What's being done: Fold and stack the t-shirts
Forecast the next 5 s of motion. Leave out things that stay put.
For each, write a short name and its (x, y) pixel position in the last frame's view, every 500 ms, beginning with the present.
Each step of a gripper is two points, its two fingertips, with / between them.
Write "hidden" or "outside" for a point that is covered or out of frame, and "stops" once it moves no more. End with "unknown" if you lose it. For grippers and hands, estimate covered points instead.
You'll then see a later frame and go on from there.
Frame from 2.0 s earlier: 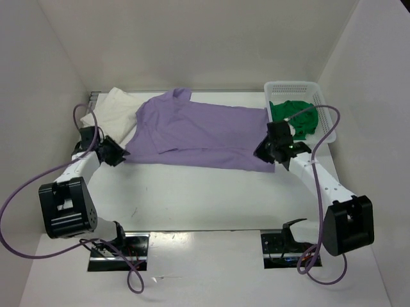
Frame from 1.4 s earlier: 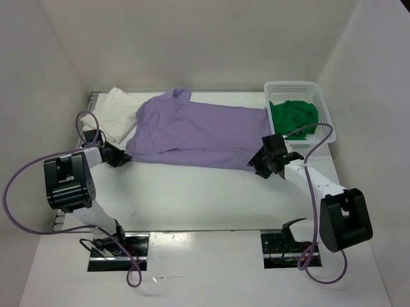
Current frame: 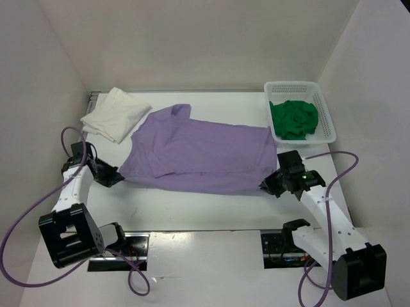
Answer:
robot's left gripper: (123, 178)/(123, 178) (127, 159)/(129, 158) (156, 179)/(161, 173) (152, 178)/(154, 174) (153, 176)/(154, 175) (155, 174)/(155, 174) (161, 161)/(161, 161) (178, 155)/(179, 154) (151, 151)/(156, 145) (125, 184)/(129, 176) (145, 173)/(147, 171)
robot's right gripper: (261, 186)/(261, 187) (256, 171)/(256, 171) (234, 170)/(234, 170) (232, 167)/(235, 168) (233, 167)/(235, 169) (233, 167)/(235, 168) (233, 166)/(235, 168) (233, 166)/(236, 168) (232, 172)/(232, 172) (235, 175)/(238, 177) (233, 182)/(233, 182)

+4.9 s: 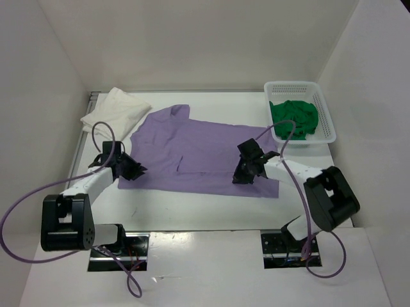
robot's left gripper: (143, 172)/(145, 169) (141, 188)/(143, 185) (141, 152)/(143, 150) (163, 103)/(175, 99) (177, 101)/(193, 104) (179, 114)/(187, 116) (171, 104)/(171, 104) (153, 101)/(171, 99) (160, 91)/(169, 89) (161, 104)/(172, 101) (147, 94)/(160, 90)
robot's right gripper: (234, 181)/(234, 181) (236, 195)/(236, 195) (235, 189)/(237, 191) (228, 172)/(229, 172) stops

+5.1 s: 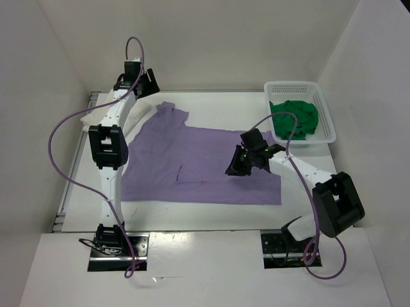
robot's left gripper: (147, 94)/(160, 90) (157, 102)/(168, 99) (156, 103)/(167, 100) (158, 101)/(168, 98) (161, 102)/(169, 100) (168, 103)/(168, 103) (166, 99)/(166, 99) (167, 99)/(167, 99) (173, 82)/(173, 82) (168, 82)/(168, 82) (168, 82)/(168, 82)
robot's right gripper: (227, 172)/(228, 173) (228, 172)/(229, 172) (229, 172)/(230, 172) (228, 173)/(230, 174) (228, 174)/(229, 175) (241, 139)/(243, 140) (250, 148)/(253, 151) (257, 134)/(262, 137) (264, 128)/(269, 132) (267, 132)/(272, 135) (267, 131)/(272, 135)

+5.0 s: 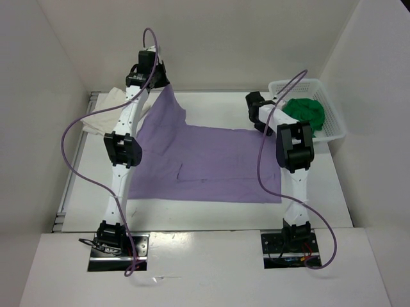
purple t-shirt: (198, 157) (198, 156) (198, 155) (198, 155) (198, 155) (198, 154) (197, 153) (197, 152) (198, 158) (200, 169) (200, 169)
robot's left gripper: (168, 82)/(168, 82) (168, 83)/(168, 83) (161, 82)/(161, 82) (155, 81)/(155, 81) (156, 81)/(156, 81) (157, 84)/(157, 84) (154, 77)/(154, 77) (151, 74)/(151, 74) (139, 92)/(139, 92) (127, 133)/(127, 133) (130, 161)/(130, 161)
robot's right gripper: (267, 131)/(272, 135) (267, 131)/(268, 131) (263, 129)/(271, 133) (263, 117)/(271, 123) (259, 127)/(267, 132) (263, 130)/(263, 130) (264, 134)/(264, 134) (271, 134)/(271, 134) (273, 150)/(273, 150) (271, 155)/(271, 155) (271, 160)/(271, 160)

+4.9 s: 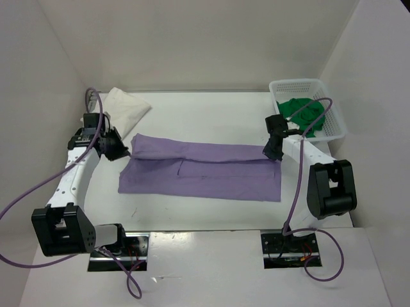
robot's left gripper: (129, 153)/(129, 153) (126, 152)/(127, 152) (138, 144)/(139, 143) (149, 147)/(150, 146) (146, 148)/(147, 148) (146, 148)/(147, 147) (147, 148)/(147, 148) (147, 148)/(147, 148) (146, 148)/(147, 148) (143, 144)/(144, 144) (148, 154)/(148, 153)
robot's right gripper: (271, 157)/(271, 157) (269, 156)/(273, 158) (214, 145)/(214, 145) (170, 143)/(174, 143) (164, 151)/(173, 151) (164, 153)/(165, 152) (166, 153)/(168, 153) (174, 161)/(174, 161) (180, 178)/(180, 178) (178, 174)/(178, 174) (151, 170)/(151, 170)

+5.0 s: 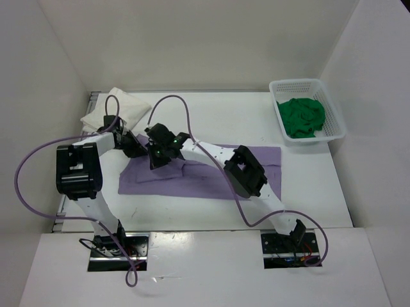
purple t-shirt: (200, 169) (200, 169) (200, 169) (200, 169) (200, 169) (200, 169) (200, 169) (200, 169) (201, 169) (213, 161) (242, 152)
robot's left gripper: (148, 153)/(149, 153) (148, 155)/(148, 154) (148, 155)/(148, 154) (148, 154)/(148, 154) (147, 153)/(147, 153) (142, 150)/(142, 150) (146, 137)/(146, 137) (148, 152)/(153, 150) (149, 160)/(161, 155) (171, 169)/(173, 168) (204, 198)/(215, 195)
robot's right gripper: (151, 169)/(151, 169) (153, 172)/(153, 172) (150, 171)/(150, 171) (150, 182)/(150, 182) (156, 186)/(156, 186) (176, 180)/(176, 180) (169, 153)/(176, 153) (170, 139)/(182, 138) (168, 152)/(171, 151) (195, 132)/(195, 132) (208, 99)/(218, 110)

